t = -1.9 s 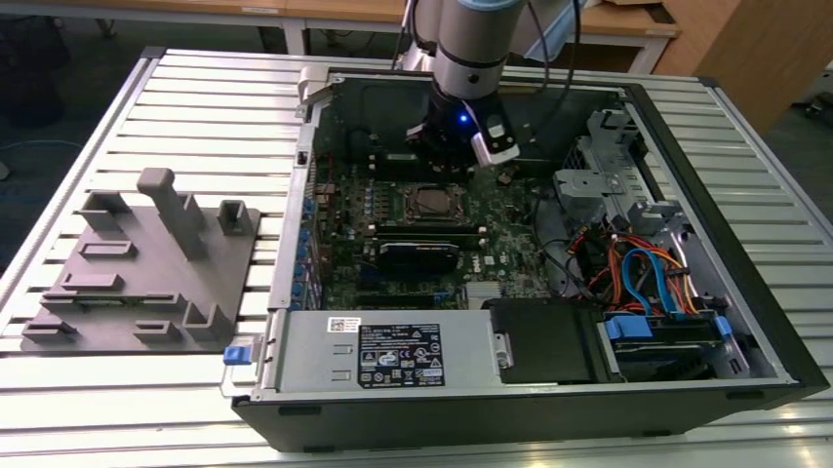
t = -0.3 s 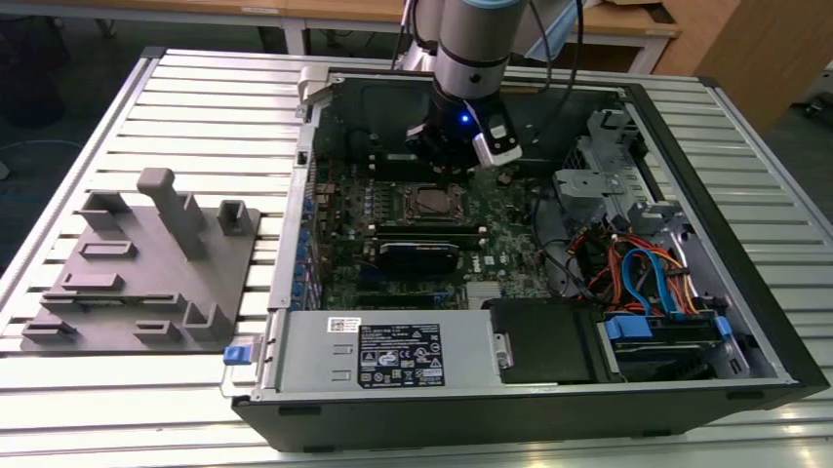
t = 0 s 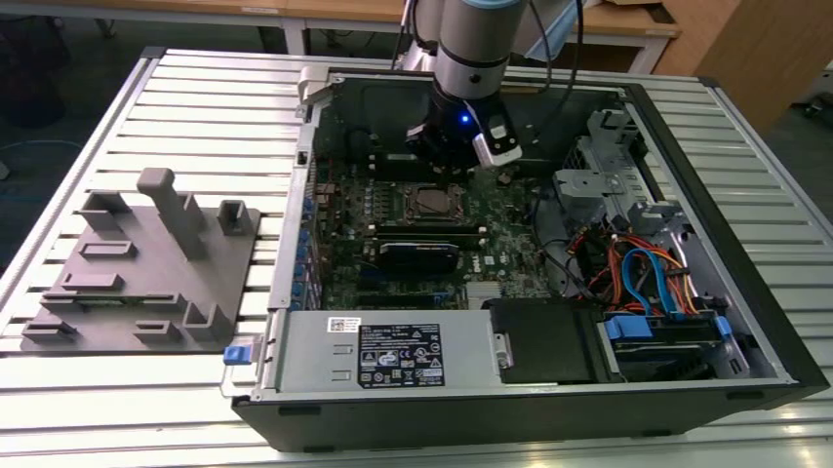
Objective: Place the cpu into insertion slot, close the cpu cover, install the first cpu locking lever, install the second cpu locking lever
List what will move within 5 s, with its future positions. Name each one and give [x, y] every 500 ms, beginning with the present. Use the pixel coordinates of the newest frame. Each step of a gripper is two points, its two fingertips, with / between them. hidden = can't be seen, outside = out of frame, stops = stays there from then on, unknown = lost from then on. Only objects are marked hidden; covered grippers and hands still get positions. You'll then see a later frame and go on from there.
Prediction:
gripper: [443, 190]/[443, 190] [443, 191]/[443, 191] [444, 190]/[444, 190] [445, 185]/[444, 185] [446, 178]/[446, 178] [447, 172]/[447, 172] [447, 175]/[447, 175] [447, 182]/[447, 182] [448, 192]/[448, 192] [448, 201]/[448, 201] [447, 203]/[447, 203]

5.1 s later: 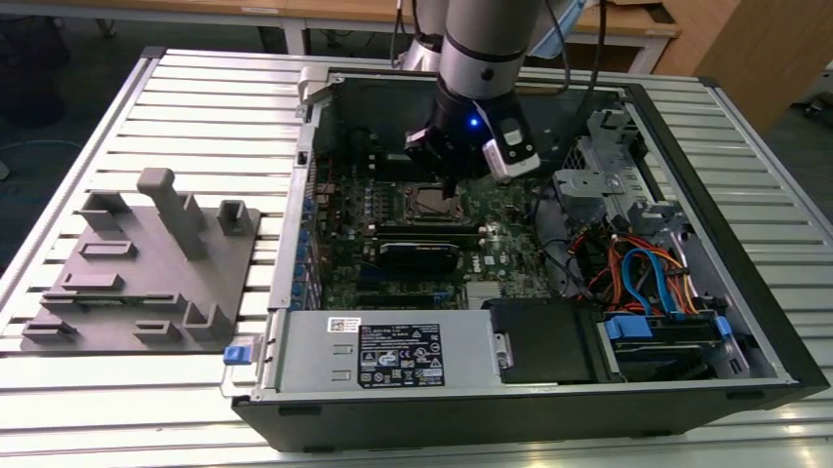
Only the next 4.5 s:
gripper: [447, 203]/[446, 203] [446, 206]/[446, 206] [446, 210]/[446, 210] [442, 212]/[441, 212] [437, 213]/[437, 213] [432, 214]/[432, 214] [424, 215]/[424, 215] [423, 218]/[423, 218] stops

